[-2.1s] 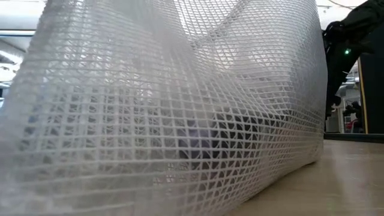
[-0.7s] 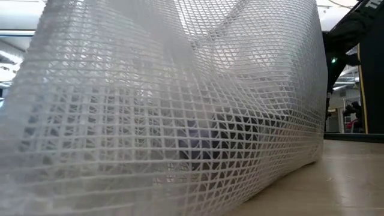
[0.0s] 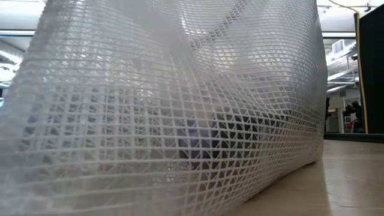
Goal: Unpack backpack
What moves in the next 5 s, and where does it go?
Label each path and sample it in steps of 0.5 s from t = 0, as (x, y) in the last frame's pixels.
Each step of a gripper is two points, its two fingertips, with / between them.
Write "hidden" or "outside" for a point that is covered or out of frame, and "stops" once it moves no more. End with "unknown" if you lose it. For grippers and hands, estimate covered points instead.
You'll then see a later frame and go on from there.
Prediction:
translucent white mesh zipper pouch: (174, 93) (174, 93) (172, 93) (172, 93) (170, 93) (170, 93) (170, 93) (172, 93) (177, 93) (186, 93) (200, 93)

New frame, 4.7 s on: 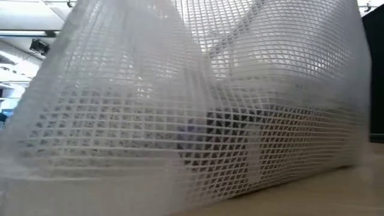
translucent white mesh zipper pouch: (195, 93) (203, 93) (213, 95) (201, 95) (196, 94) (193, 94) stops

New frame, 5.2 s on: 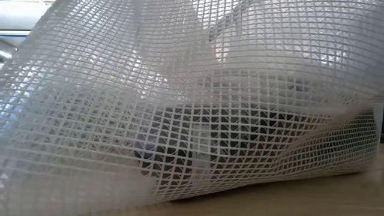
translucent white mesh zipper pouch: (191, 95) (190, 98) (185, 100) (185, 100) (185, 100) (185, 100) (185, 100) (200, 79) (226, 46) (276, 63) (288, 83)

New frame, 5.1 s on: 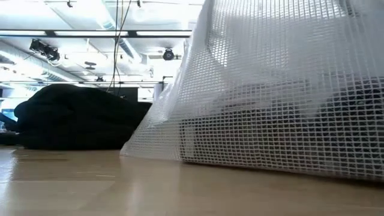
translucent white mesh zipper pouch: (291, 87) (297, 99) (297, 100) (297, 100) (297, 100) (297, 101) (297, 101) (291, 113) (261, 100) (256, 89) (258, 86)
robot's left gripper: outside outside outside outside outside outside outside outside outside outside (161, 39)/(161, 34)
robot's right gripper: outside outside outside (287, 38)/(288, 40) (292, 77)/(294, 81) (309, 92)/(314, 108) (336, 103)/(343, 122) (324, 147)/(324, 148) (262, 106)/(262, 106) (241, 71)/(241, 71) (245, 71)/(245, 71)

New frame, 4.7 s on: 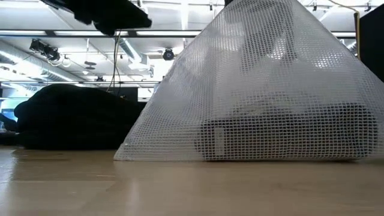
translucent white mesh zipper pouch: (257, 88) (259, 86) (260, 85) (263, 83) (266, 81) (271, 77) (270, 62) (246, 53) (245, 51) (239, 51) (233, 52)
robot's left gripper: (150, 23)/(149, 20) (165, 57)/(165, 52) (173, 66)/(174, 53) (190, 79)/(192, 64) (202, 59)/(203, 53) (207, 43)/(207, 43) outside outside outside outside outside
robot's right gripper: (244, 72)/(244, 72) (246, 70)/(246, 70) (248, 69)/(248, 69) (248, 68)/(248, 68) (247, 68)/(247, 68) (246, 67)/(246, 67) (240, 56)/(240, 56) (232, 17)/(232, 17) (241, 3)/(241, 3) outside outside/(293, 5)

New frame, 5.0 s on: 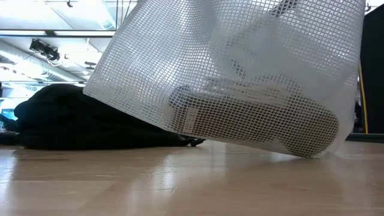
translucent white mesh zipper pouch: (233, 52) (231, 52) (229, 53) (227, 60) (224, 64) (221, 65) (218, 68) (215, 72) stops
robot's right gripper: outside/(293, 5) (300, 1)/(281, 18) (298, 9)/(283, 24) (267, 21)/(267, 21) outside outside/(268, 12) (286, 39)/(266, 53) outside/(240, 20) outside outside outside

